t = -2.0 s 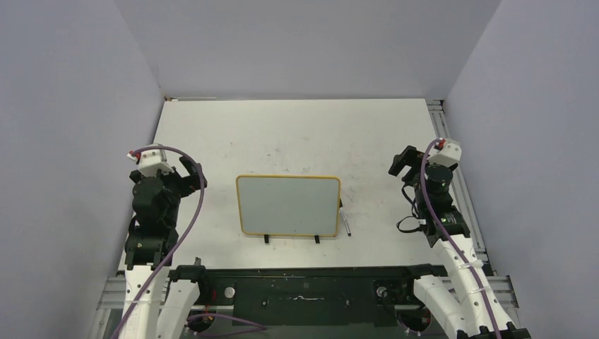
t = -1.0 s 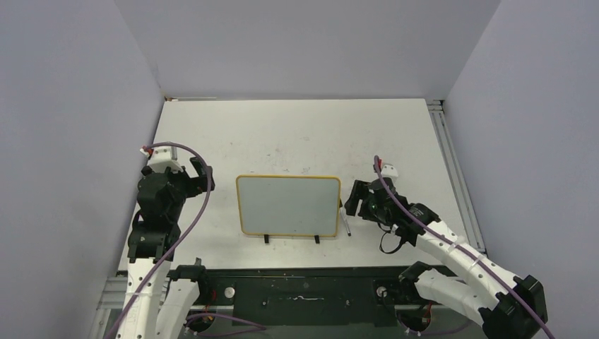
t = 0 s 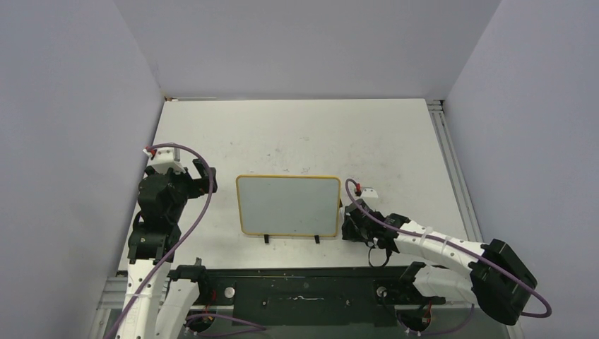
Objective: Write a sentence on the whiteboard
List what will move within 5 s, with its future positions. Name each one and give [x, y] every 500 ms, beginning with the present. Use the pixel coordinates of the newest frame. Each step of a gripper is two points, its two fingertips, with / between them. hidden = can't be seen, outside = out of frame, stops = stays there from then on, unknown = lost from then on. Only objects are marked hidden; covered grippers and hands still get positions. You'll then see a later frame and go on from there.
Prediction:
white marker pen: [345, 220] [347, 219] [349, 218] [350, 215] hidden [358, 169] [319, 182] [308, 210] [306, 234] [307, 247] [308, 254]
black marker cap: [341, 203] [344, 202] [347, 201] [348, 199] hidden [358, 149] [307, 161] [291, 194] [287, 220] hidden hidden
robot's left gripper: [183, 172]/[214, 168] [184, 172]/[215, 169] [188, 172]/[218, 170] [189, 173]/[220, 171] [195, 172]/[225, 172] [210, 169]/[239, 176] [233, 171]/[258, 194] [251, 192]/[268, 224] [269, 211]/[277, 247] [285, 231]/[285, 257] [288, 244]/[288, 254]
robot's right gripper: [344, 233]/[355, 233] [349, 231]/[354, 231] [351, 230]/[361, 231] [351, 228]/[359, 228] [359, 216]/[363, 216] [360, 174]/[364, 174] [320, 195]/[323, 192] [315, 221]/[317, 219] [314, 242]/[316, 241] [314, 254]/[315, 253] [313, 259]/[314, 258]

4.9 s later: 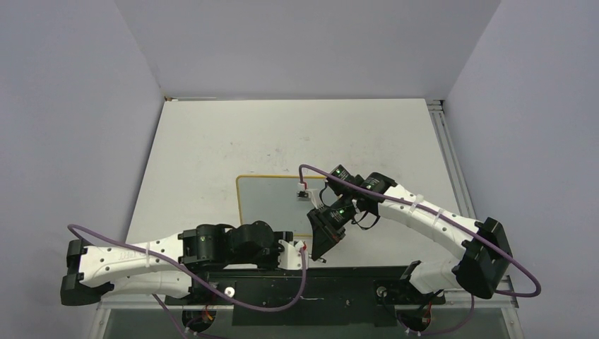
white marker pen: [308, 254] [308, 252] [303, 236] [302, 236] [301, 240] [301, 240] [308, 234] [323, 222] [337, 195] [347, 153] [380, 133]
robot's left gripper: [288, 243]/[288, 255] [287, 249]/[287, 253] [284, 242]/[285, 245] [290, 246]/[291, 250] [291, 248]/[292, 252] [291, 250]/[291, 254] [297, 241]/[297, 245] [289, 240]/[290, 243] [275, 201]/[277, 204] [213, 148]/[217, 148] [212, 192]/[215, 191]
robot's right gripper: [313, 258]/[314, 257] [313, 257]/[314, 255] [307, 245]/[320, 232] [298, 241]/[307, 234] [294, 252]/[299, 246] [297, 250]/[299, 249] [304, 240]/[306, 238] [322, 223]/[324, 220] [333, 195]/[336, 192] [339, 148]/[344, 147] [378, 130]/[382, 130]

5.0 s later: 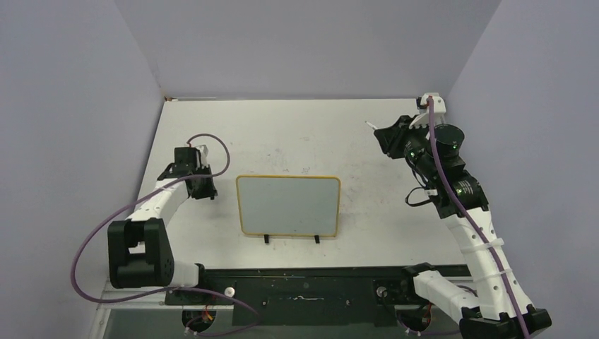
white marker pen: [383, 132] [382, 132] [372, 143] [361, 156] [340, 173] [306, 180] [312, 166] [315, 165] [315, 165] [320, 163] [328, 161]
yellow-framed whiteboard: [288, 205] [288, 205] [288, 205] [288, 205] [288, 205] [288, 205] [288, 205] [288, 205] [288, 205] [297, 202] [317, 199]
robot's left gripper: [212, 194]/[215, 193] [212, 201]/[217, 200] [192, 192]/[210, 188] [209, 170]/[230, 170] [213, 184]/[233, 184] [243, 221]/[259, 222] [260, 240]/[270, 240] [264, 238]/[269, 238] [265, 237]/[270, 237] [272, 235]/[276, 235] [295, 232]/[299, 233]
robot's right gripper: [377, 131]/[381, 131] [377, 130]/[381, 130] [369, 134]/[372, 133] [360, 158]/[363, 156] [339, 174]/[341, 172] [302, 182]/[305, 179] [310, 166]/[314, 164] [313, 164]/[317, 162] [313, 166]/[316, 164] [318, 165]/[322, 163] [325, 162]/[329, 161]

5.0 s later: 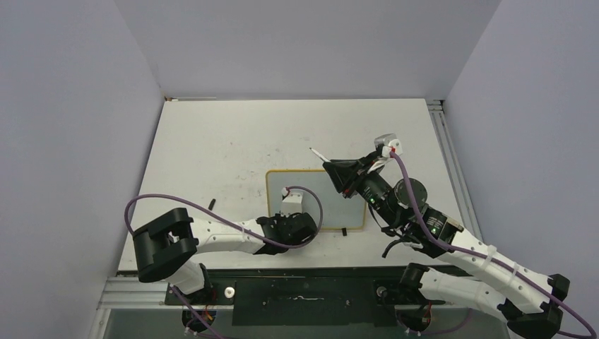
white marker pen: [328, 161] [331, 161] [334, 161] [331, 166] [320, 177] [307, 187] [301, 193] [297, 192] [295, 190] stops
robot's left gripper: [294, 232]/[298, 233] [297, 232]/[315, 235] [295, 226]/[315, 231] [261, 184]/[281, 190] [254, 176]/[268, 184] [258, 173]/[268, 180] [265, 178]/[272, 182] [270, 182]/[274, 184] stops
robot's right gripper: [325, 163]/[329, 161] [327, 162]/[331, 160] [332, 162]/[336, 161] [331, 166]/[335, 164] [316, 181]/[319, 179] [304, 187]/[307, 185] [297, 194]/[301, 192] [293, 191]/[297, 189] [290, 192]/[294, 189] stops

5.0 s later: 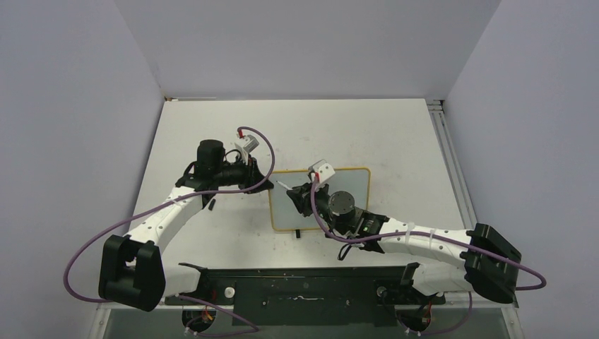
white marker pen: [291, 189] [291, 189] [292, 190] [294, 198] [296, 200] stops
robot's right gripper: [288, 191]/[291, 189] [288, 189]/[292, 187] [289, 191]/[293, 189] [291, 200]/[294, 198] [294, 201]/[297, 199] stops

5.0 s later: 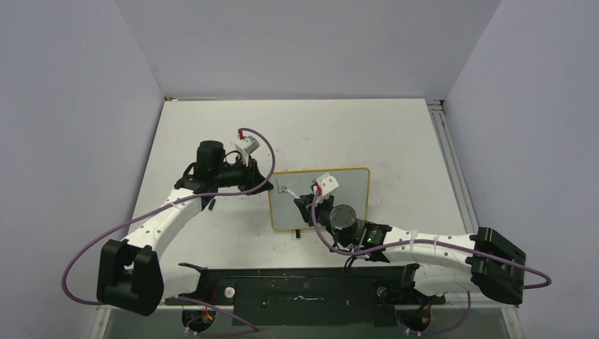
white marker pen: [299, 198] [303, 194] [303, 195] [304, 199] [306, 202] [307, 200] [308, 195] [310, 192] [310, 196] [309, 198] [313, 200]
robot's right gripper: [296, 198]/[300, 196] [299, 194]/[303, 192] [299, 195]/[303, 193] [302, 200]/[306, 198] [302, 204]/[306, 202] [303, 200]/[307, 198] [305, 195]/[309, 193] [307, 192]/[311, 190] [306, 197]/[310, 195] [305, 199]/[309, 197] [310, 200]/[314, 198]

